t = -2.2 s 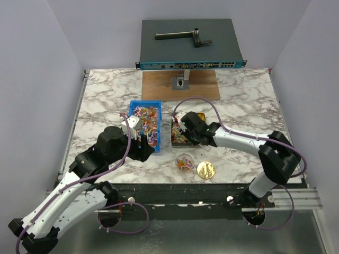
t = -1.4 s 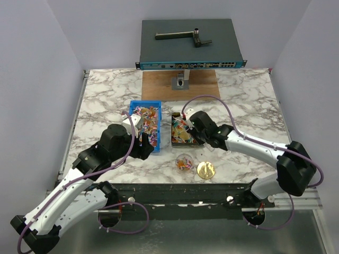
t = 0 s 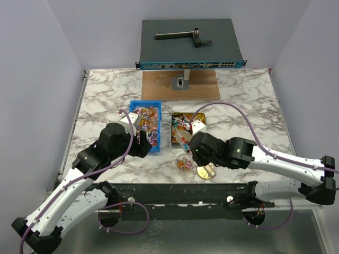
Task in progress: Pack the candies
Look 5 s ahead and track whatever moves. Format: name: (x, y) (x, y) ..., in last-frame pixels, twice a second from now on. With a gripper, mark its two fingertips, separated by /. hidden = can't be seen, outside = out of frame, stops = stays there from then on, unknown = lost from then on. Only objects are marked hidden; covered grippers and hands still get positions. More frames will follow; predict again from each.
clear plastic scoop: (192, 149) (194, 165) (195, 176) (197, 177) (196, 176) (199, 176) (201, 176) (202, 174) (203, 166) (203, 143) (202, 133)
robot's right gripper: (194, 158)/(198, 155) (198, 173)/(202, 171) (200, 184)/(204, 181) (200, 187)/(204, 184) (200, 184)/(204, 181) (202, 182)/(206, 179) (203, 183)/(207, 180) (204, 183)/(208, 180) (203, 169)/(207, 166) (204, 147)/(208, 144) (203, 137)/(207, 134)

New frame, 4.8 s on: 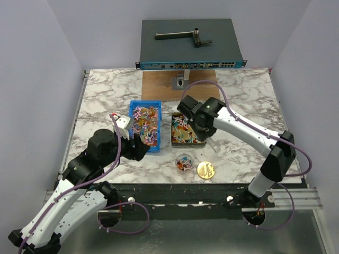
clear plastic scoop: (203, 134) (201, 131) (199, 130) (197, 131) (193, 133) (189, 134) (188, 135) (186, 134) (185, 134) (186, 132) (187, 131)
blue candy bin: (145, 126) (145, 126) (145, 126) (145, 126) (145, 126) (144, 126) (140, 126) (136, 125) stops
robot's right gripper: (204, 139)/(208, 137) (206, 137)/(209, 134) (209, 137)/(211, 133) (206, 134)/(208, 131) (205, 135)/(206, 132) (199, 134)/(200, 131) (194, 134)/(195, 130) (186, 137)/(188, 133) (184, 136)/(186, 133) (186, 136)/(189, 134) (188, 136)/(191, 134)

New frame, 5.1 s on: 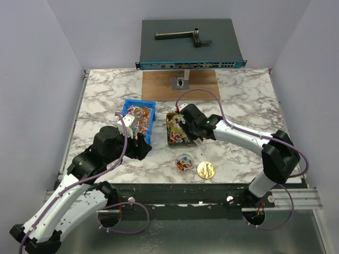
clear plastic scoop: (187, 131) (190, 127) (185, 146) (189, 162) (194, 175) (198, 180) (198, 181) (196, 178) (197, 177) (199, 176) (203, 173)
robot's right gripper: (189, 136)/(192, 134) (190, 134)/(194, 132) (187, 153)/(191, 150) (191, 169)/(195, 166) (196, 182)/(200, 179) (200, 188)/(204, 185) (200, 189)/(204, 186) (199, 185)/(203, 182) (199, 184)/(203, 181) (200, 183)/(204, 180) (203, 179)/(207, 177)

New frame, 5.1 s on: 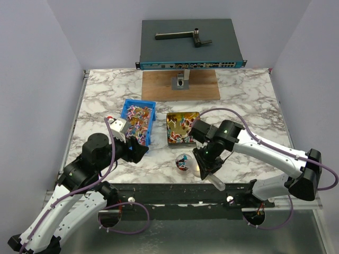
clear plastic scoop: (203, 173) (203, 154) (208, 144) (216, 134) (224, 124) (226, 122) stops
robot's right gripper: (203, 178)/(207, 176) (203, 159)/(208, 157) (206, 137)/(210, 136) (211, 127)/(215, 127) (221, 124)/(226, 124) (227, 121)/(231, 122) (226, 123)/(230, 124) (226, 122)/(229, 123) (223, 121)/(231, 123) (222, 112)/(233, 115) (216, 113)/(233, 116)

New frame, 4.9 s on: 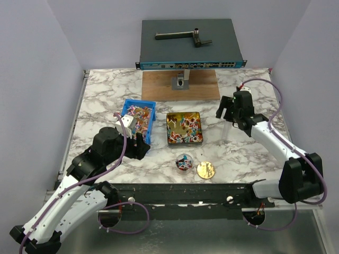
round gold lid: (206, 170) (206, 170) (206, 170) (206, 170) (206, 170) (206, 170) (206, 170) (206, 170) (205, 168) (204, 162) (194, 159)
robot's right gripper: (218, 112)/(233, 116) (214, 125)/(230, 129) (209, 139)/(225, 142) (202, 154)/(219, 156) (199, 165)/(217, 166) (198, 171)/(216, 171) (196, 169)/(214, 169) (197, 169)/(214, 169) (198, 167)/(214, 167) (197, 160)/(214, 159) (187, 158)/(204, 155)

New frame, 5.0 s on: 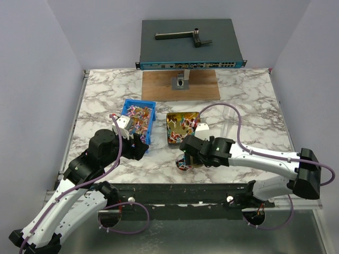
round gold lid: (195, 159) (186, 161) (184, 162) stops
robot's left gripper: (136, 141)/(148, 145) (136, 141)/(148, 145) (136, 141)/(148, 145) (136, 141)/(148, 145) (136, 140)/(148, 145) (136, 140)/(148, 145) (136, 140)/(148, 145) (136, 140)/(148, 145) (137, 141)/(150, 146) (147, 153)/(162, 159) (158, 167)/(175, 175)
robot's right gripper: (188, 158)/(205, 155) (179, 161)/(195, 157) (177, 163)/(193, 158) (176, 164)/(192, 159) (175, 165)/(190, 160) (174, 164)/(190, 159) (173, 165)/(191, 159) (172, 162)/(191, 157) (175, 155)/(194, 150) (182, 155)/(201, 149) (186, 152)/(206, 147)

